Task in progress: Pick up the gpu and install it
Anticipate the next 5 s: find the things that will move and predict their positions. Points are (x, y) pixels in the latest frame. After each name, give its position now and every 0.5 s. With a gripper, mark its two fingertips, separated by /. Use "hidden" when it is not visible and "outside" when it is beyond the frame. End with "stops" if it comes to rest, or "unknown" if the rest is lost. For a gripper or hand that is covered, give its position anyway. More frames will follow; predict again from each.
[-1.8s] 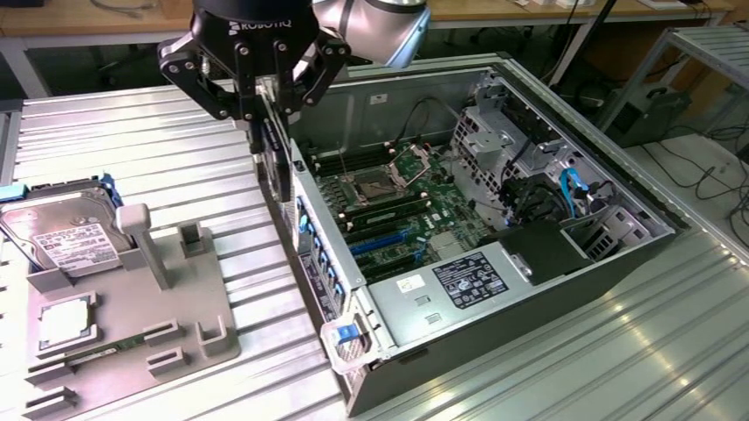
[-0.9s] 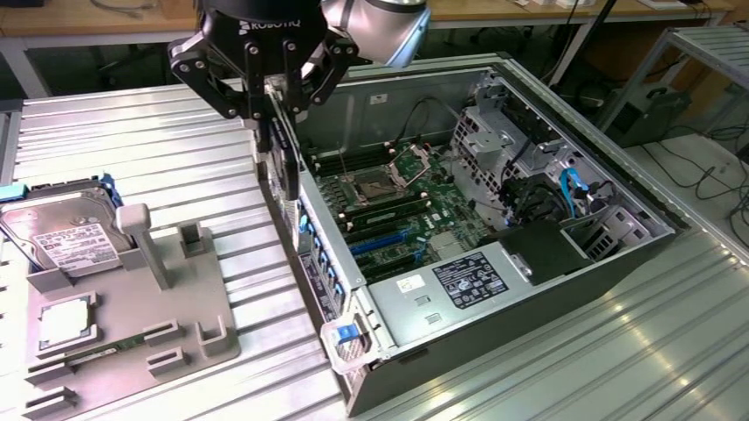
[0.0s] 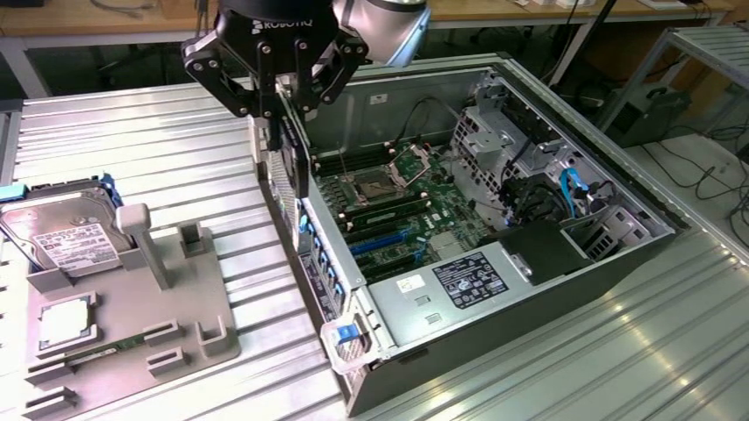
graphics card with fan: (289, 140) (293, 140) (298, 139) (303, 138) (308, 137) (313, 136) (318, 136) (324, 134) (330, 133) (341, 131) (346, 129)
gripper: (297, 141)/(278, 144) (301, 140)/(281, 144) (304, 139)/(284, 143) (308, 139)/(289, 142) (313, 138)/(294, 141) (317, 137)/(299, 141) (322, 136)/(303, 140) (328, 135)/(309, 139) (336, 134)/(318, 137) (343, 133)/(325, 136) (347, 132)/(330, 135)

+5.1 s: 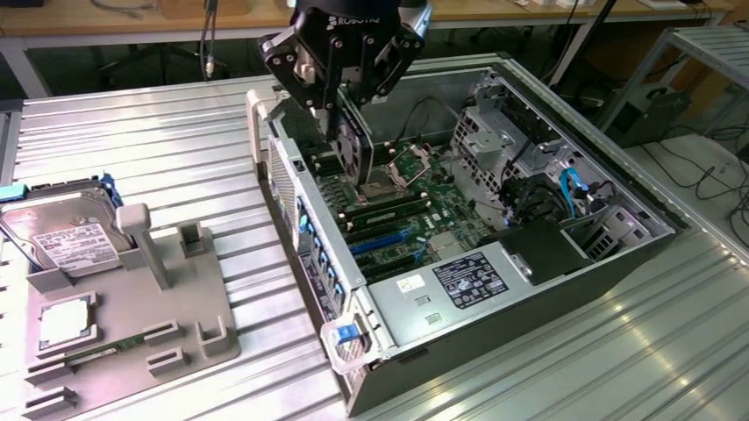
graphics card with fan: (348, 129) (353, 128) (358, 127) (364, 126) (369, 125) (374, 124) (380, 123) (385, 122) (395, 119) (403, 117) (410, 115)
gripper: (348, 131)/(331, 135) (354, 130)/(337, 134) (360, 129)/(343, 133) (365, 129)/(348, 132) (371, 128)/(354, 131) (375, 127)/(359, 130) (381, 126)/(364, 129) (389, 125)/(373, 128) (399, 123)/(383, 126) (407, 122)/(392, 125) (416, 120)/(401, 123)

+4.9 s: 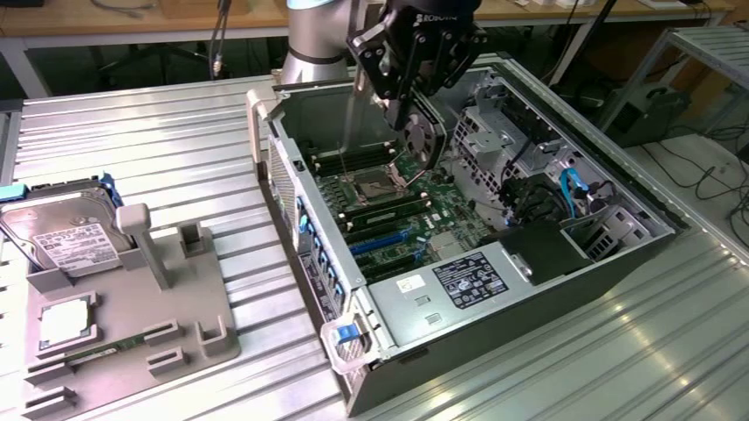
graphics card with fan: (408, 116) (418, 114) (429, 112) (440, 110) (453, 106) (464, 104) stops
gripper: (414, 120)/(399, 124) (424, 119)/(409, 122) (433, 117)/(419, 120) (445, 115)/(431, 118) (460, 112)/(446, 115) (472, 110)/(458, 113) stops

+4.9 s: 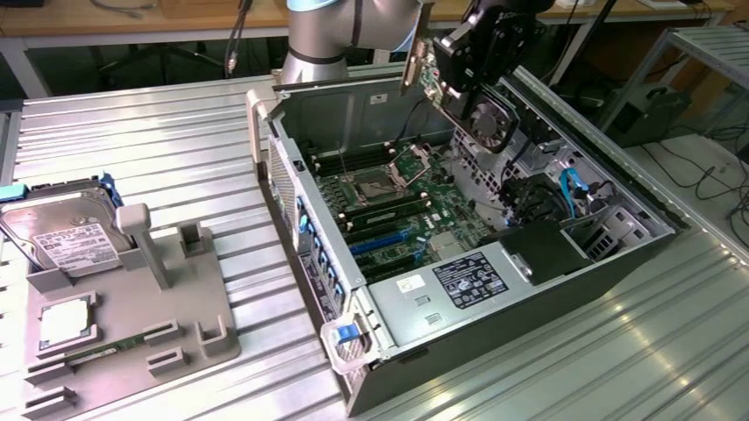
graphics card with fan: (463, 103) (462, 102) (460, 102) (459, 101) (457, 100) (456, 100) (455, 99) stops

